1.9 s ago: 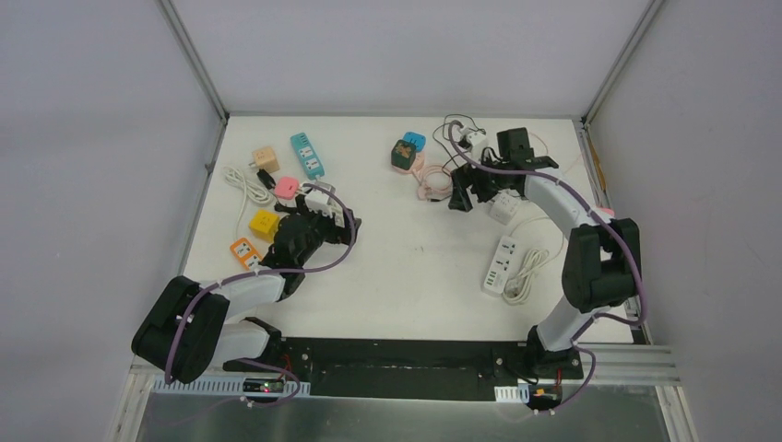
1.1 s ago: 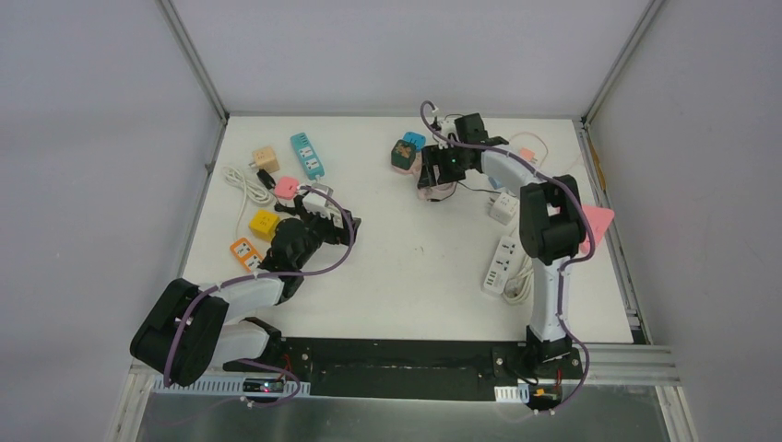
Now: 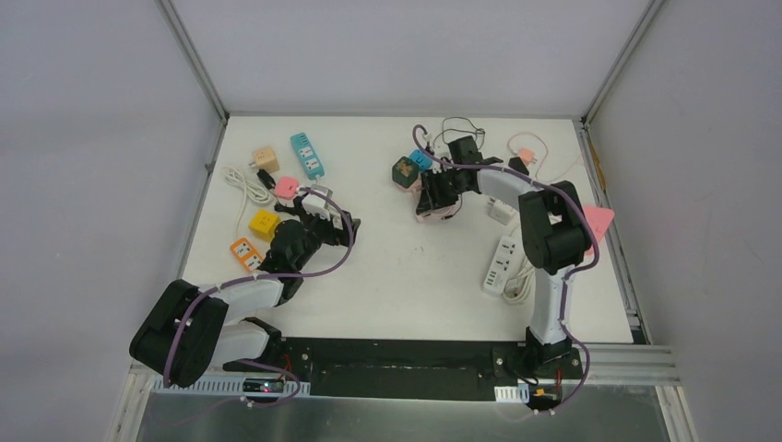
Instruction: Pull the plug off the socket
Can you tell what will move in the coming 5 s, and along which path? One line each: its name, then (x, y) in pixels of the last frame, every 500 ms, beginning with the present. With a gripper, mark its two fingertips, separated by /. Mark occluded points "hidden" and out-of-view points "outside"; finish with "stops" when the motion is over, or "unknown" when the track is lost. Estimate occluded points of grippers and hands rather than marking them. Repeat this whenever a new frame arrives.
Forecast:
blue plug adapter: (420, 160) (401, 194) (394, 201) hidden hidden hidden hidden (424, 214) (434, 222) stops
dark green cube adapter: (406, 172) (387, 211) (386, 218) hidden hidden hidden hidden (400, 224) (407, 227) stops
pink round socket with coiled cord: (428, 197) (413, 232) (412, 238) (412, 238) (412, 237) (412, 237) (412, 237) (414, 248) (417, 254) stops
robot's left gripper: (332, 205)/(360, 217) (331, 206)/(360, 218) (331, 205)/(359, 213) (348, 206)/(374, 209) (375, 203)/(406, 214) (381, 203)/(406, 213) (388, 207)/(404, 217) (407, 211)/(415, 226) (417, 215)/(421, 232) stops
robot's right gripper: (418, 212)/(426, 210) (409, 251)/(416, 247) (408, 266)/(421, 253) (433, 250)/(443, 233) (451, 234)/(462, 221) (453, 231)/(464, 218) (455, 231)/(465, 219) (454, 226)/(465, 217) (443, 213)/(457, 217) (430, 220)/(444, 226) (433, 221)/(440, 223)

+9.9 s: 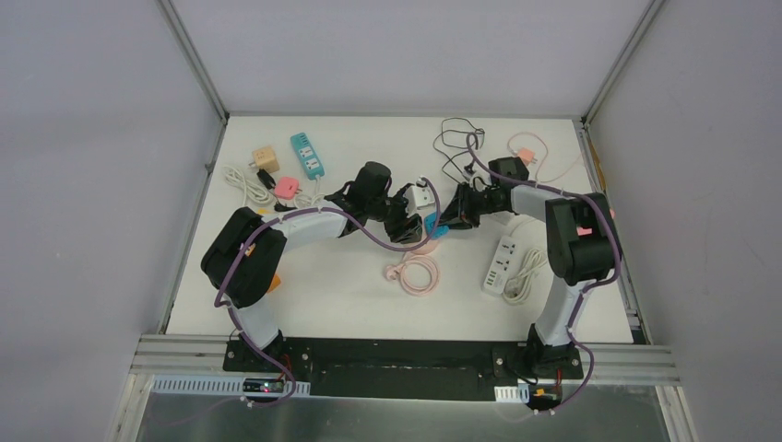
blue plug adapter: (436, 225) (435, 225) (435, 224) (436, 224) (444, 217) (451, 213) (454, 215) (456, 218) (454, 227) (445, 242) (445, 248)
robot's left gripper: (421, 219)/(423, 236) (420, 219)/(422, 235) (420, 219)/(422, 235) (420, 219)/(422, 236) (420, 218)/(422, 235) (416, 214)/(424, 236) (415, 199)/(428, 224) (398, 186)/(417, 210) (395, 203)/(412, 220) (412, 213)/(423, 227) (430, 234)/(436, 242)
robot's right gripper: (435, 224)/(437, 226) (435, 224)/(438, 225) (435, 223)/(437, 225) (435, 220)/(437, 222) (441, 218)/(443, 219) (450, 212)/(452, 213) (454, 214)/(456, 215) (456, 218)/(457, 218) (455, 227)/(456, 226) (445, 244)/(445, 242) (445, 248)/(445, 246)

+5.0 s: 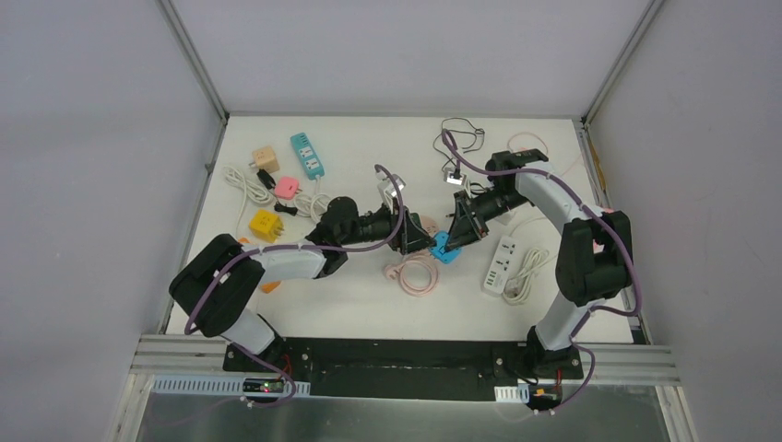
blue plug adapter: (445, 248) (446, 250) (442, 251) (409, 236) (356, 237) (314, 238) hidden hidden (299, 243) stops
robot's left gripper: (432, 235)/(437, 242) (441, 245)/(442, 247) (441, 249)/(441, 250) (402, 228)/(403, 229) (356, 230)/(357, 231) (312, 233)/(314, 233) (300, 238)/(302, 238) (297, 244)/(300, 244) (296, 246)/(298, 245) (290, 241)/(292, 240) (286, 237)/(294, 234)

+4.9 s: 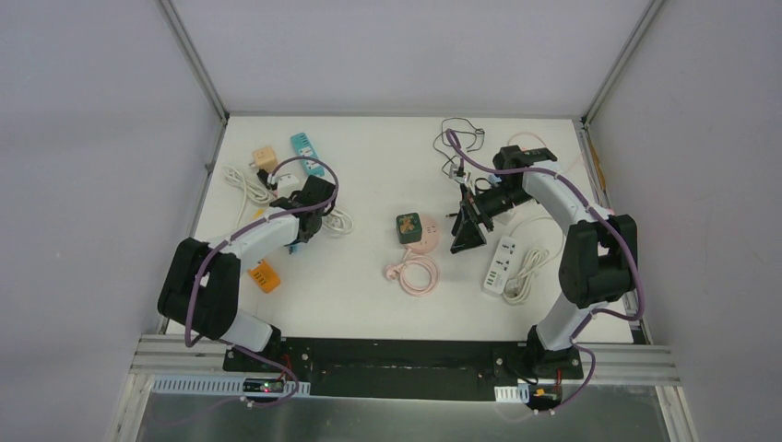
robot's left gripper: (288, 234)/(292, 232) (281, 238)/(300, 233) (293, 232)/(315, 228) (337, 222)/(361, 224) (355, 202)/(377, 208) (373, 206)/(390, 217) (394, 219)/(407, 246) (404, 221)/(413, 249) (407, 211)/(415, 239) (411, 214)/(415, 243) (421, 211)/(424, 237)

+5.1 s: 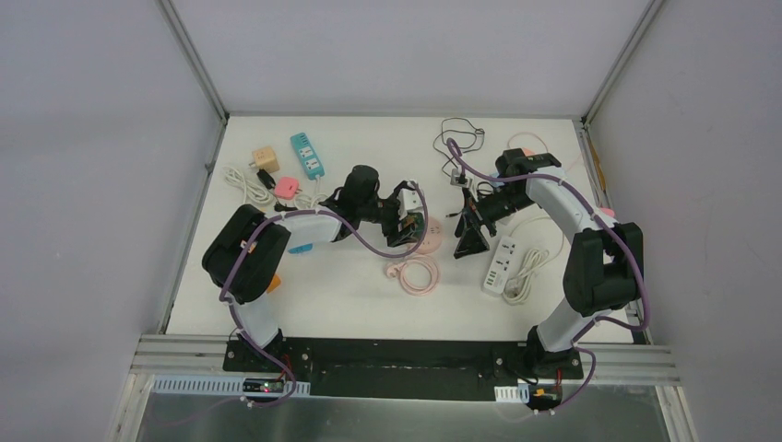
pink round socket with coiled cord: (418, 256) (418, 256) (423, 261) (426, 267) (428, 271) (428, 271) (430, 270) (434, 269) (438, 267) stops
robot's left gripper: (421, 212)/(424, 237) (421, 217)/(423, 234) (423, 222)/(426, 238) (425, 230)/(429, 247) (426, 231)/(430, 247) (425, 230)/(430, 246) (427, 231)/(432, 248) (429, 230)/(437, 246) stops
robot's right gripper: (455, 255)/(456, 235) (456, 254)/(457, 234) (446, 247)/(454, 229) (436, 234)/(445, 215) (438, 231)/(443, 228) (439, 241)/(439, 240) stops

